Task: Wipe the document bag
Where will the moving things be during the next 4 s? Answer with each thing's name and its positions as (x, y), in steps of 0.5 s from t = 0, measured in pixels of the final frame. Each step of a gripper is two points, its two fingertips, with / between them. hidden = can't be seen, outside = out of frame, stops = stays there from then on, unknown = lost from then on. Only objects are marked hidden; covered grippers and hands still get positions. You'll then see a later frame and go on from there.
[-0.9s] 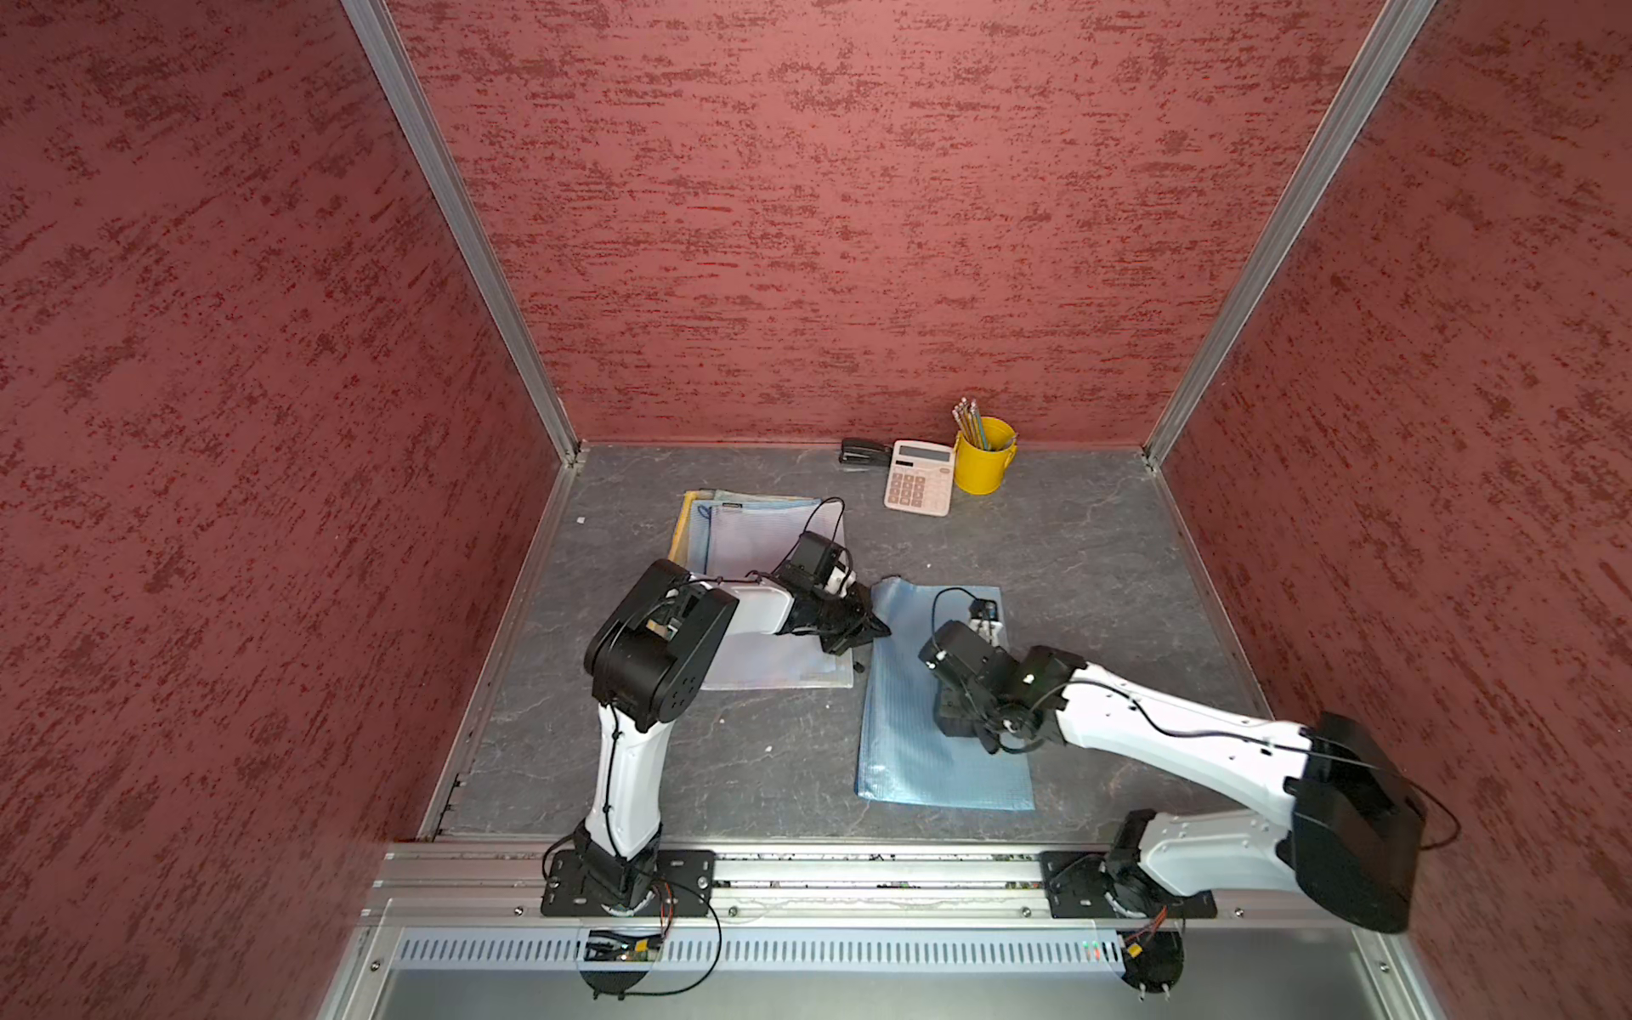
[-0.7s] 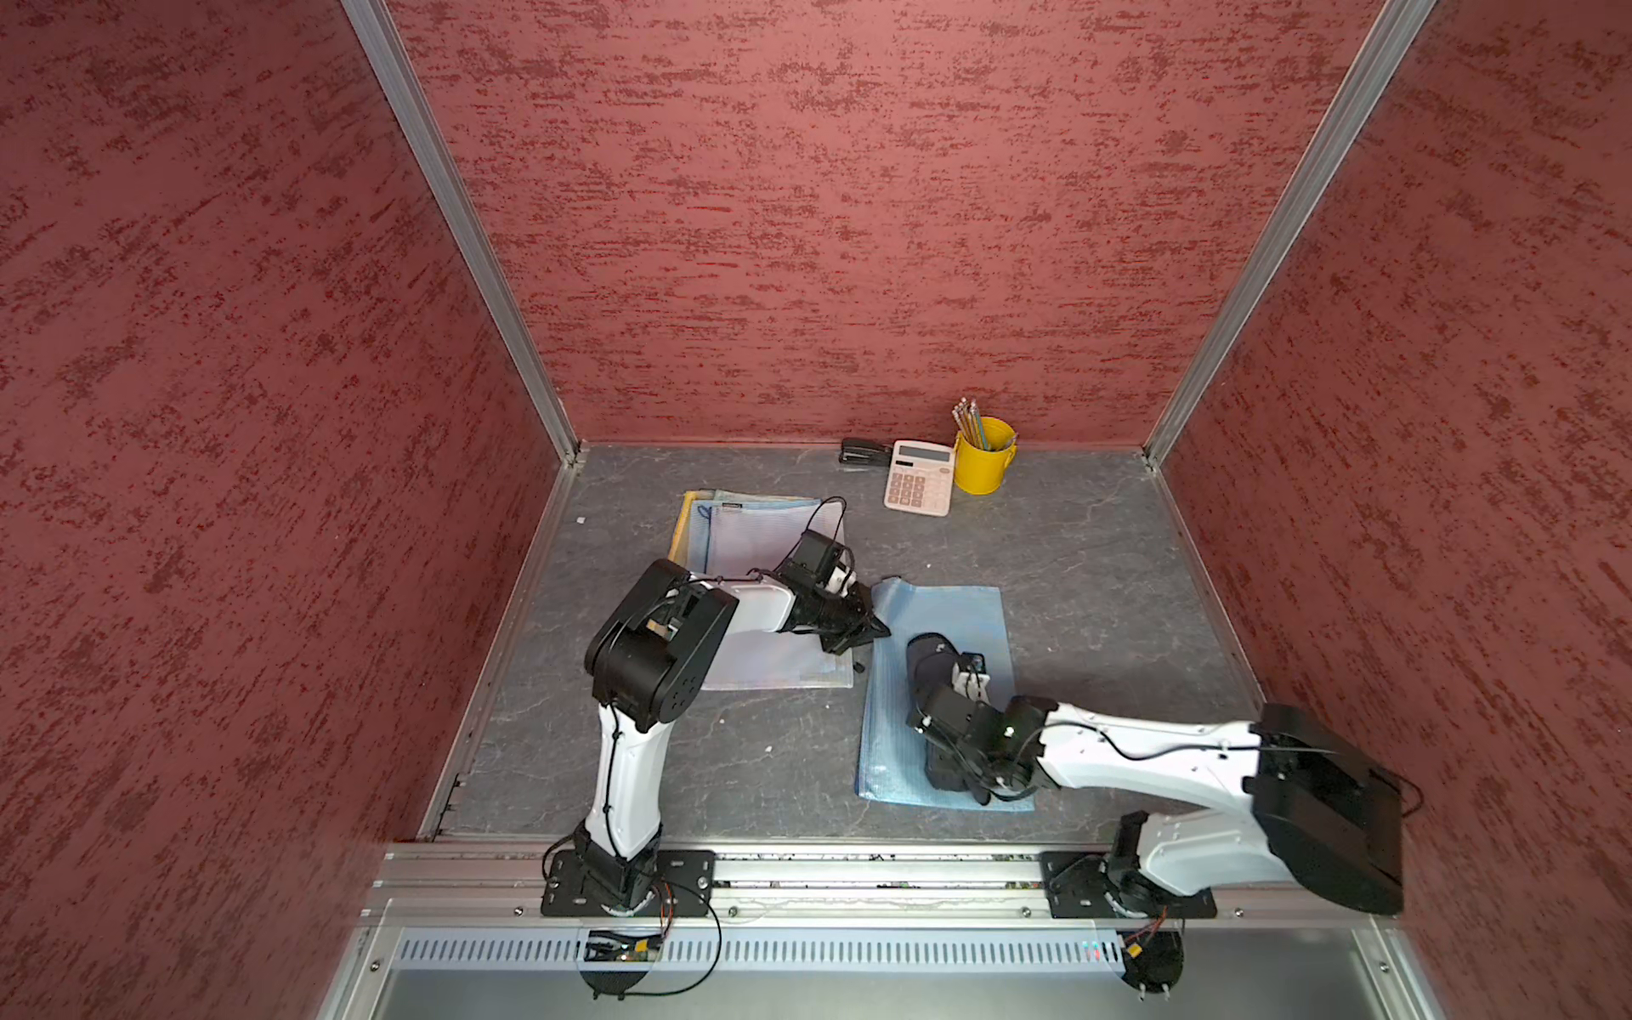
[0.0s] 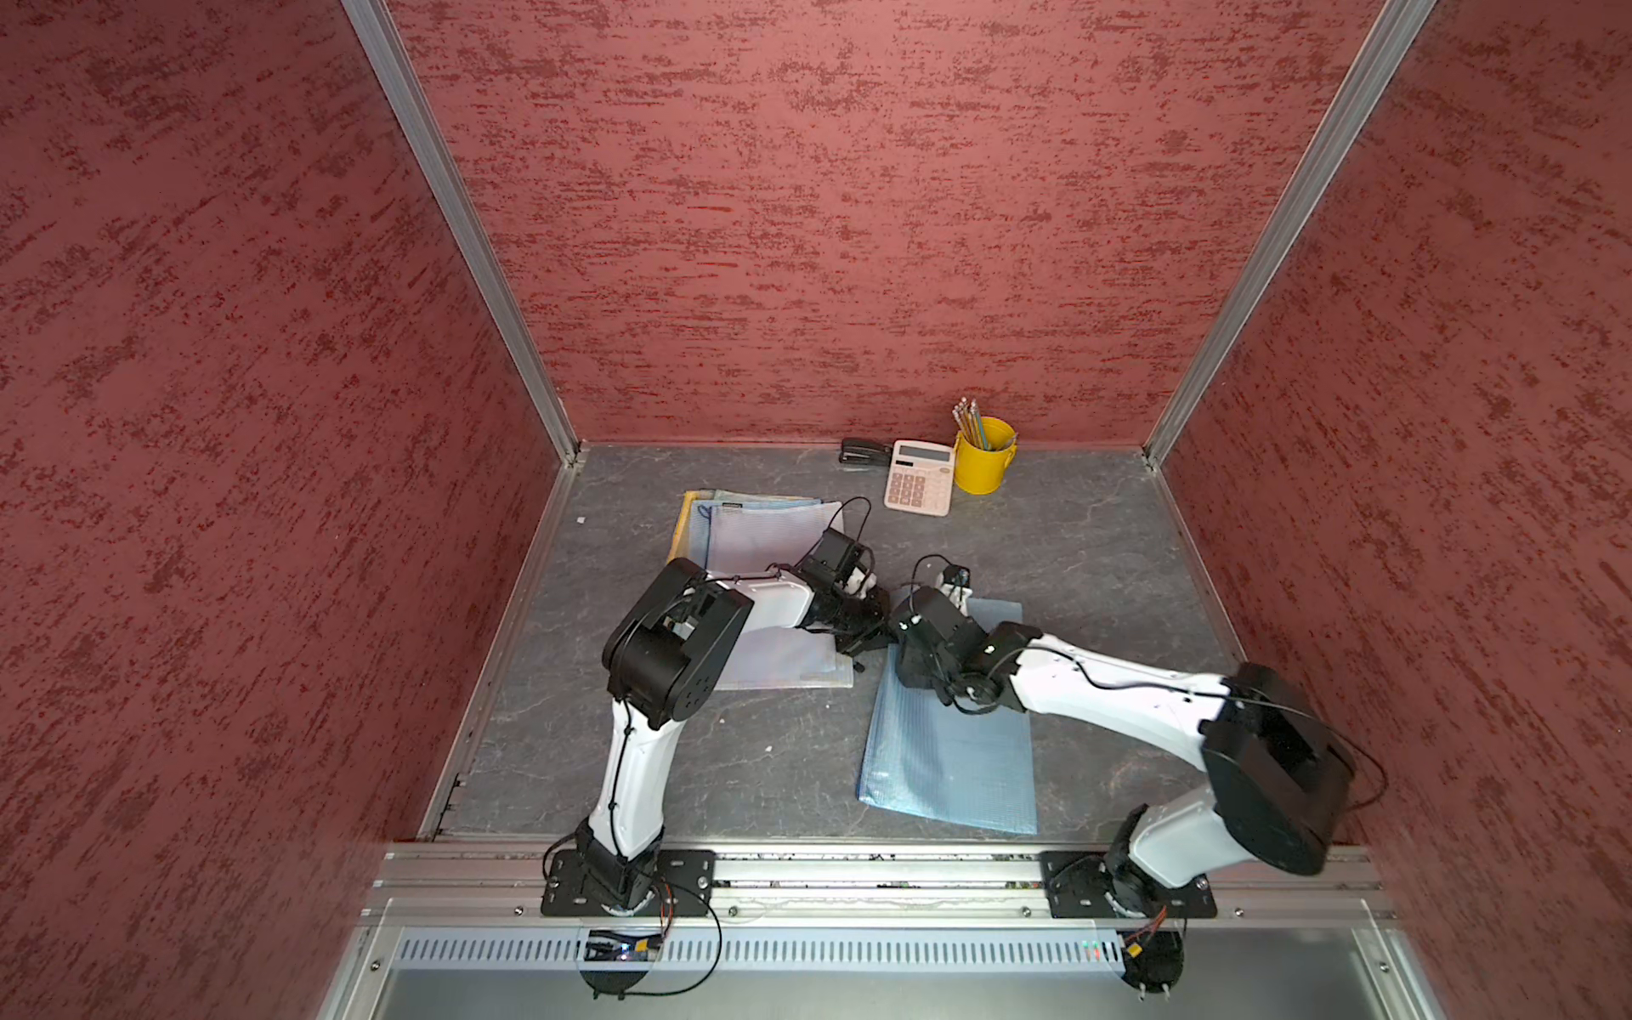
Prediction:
blue document bag: (954, 714) (959, 717) (923, 688) (872, 652) (820, 616) (806, 607) stops
dark gray cloth: (921, 666) (959, 650) (979, 627) (986, 609) (993, 591) (1003, 595) stops
robot's left gripper: (904, 642)/(904, 641) (906, 647)/(907, 646) (904, 619)/(905, 618) (775, 527)/(776, 527) (724, 564)/(759, 544) (697, 555)/(744, 539) (684, 585)/(741, 575) (632, 595)/(693, 588) (632, 586)/(690, 579)
robot's right gripper: (922, 641)/(924, 641) (963, 635)/(965, 636) (1005, 553)/(1007, 554) (997, 556)/(999, 556) (997, 569)/(1000, 569) (996, 582)/(1020, 586) (1017, 538)/(1079, 549) (1082, 585)/(1144, 602) (1071, 563)/(1132, 574)

